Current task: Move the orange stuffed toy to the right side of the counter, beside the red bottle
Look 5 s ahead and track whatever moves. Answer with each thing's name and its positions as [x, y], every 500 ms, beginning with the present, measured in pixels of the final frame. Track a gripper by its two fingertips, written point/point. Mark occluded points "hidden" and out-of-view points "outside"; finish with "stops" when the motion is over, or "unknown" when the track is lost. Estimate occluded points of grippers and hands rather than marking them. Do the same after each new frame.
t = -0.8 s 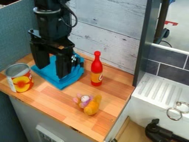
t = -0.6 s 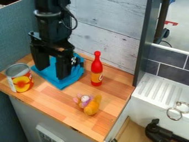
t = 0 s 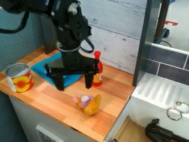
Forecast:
orange stuffed toy: [89, 104] [89, 104] [90, 103] [92, 101] [91, 98] [94, 92] [116, 82] [121, 93] [120, 94] [118, 92] [117, 92]
black robot gripper: [61, 90]/[89, 87] [67, 100]/[91, 92] [74, 108]/[93, 96] [81, 112]/[98, 99] [81, 104]/[95, 98] [84, 93]/[97, 93] [107, 83]/[119, 84] [112, 93]/[123, 94] [111, 94]/[122, 95] [106, 92]/[122, 93] [98, 85]/[118, 87]

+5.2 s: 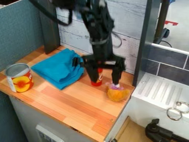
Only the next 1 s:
black robot gripper: [95, 82]/[116, 84] [56, 71]/[74, 82] [15, 58]/[28, 69]

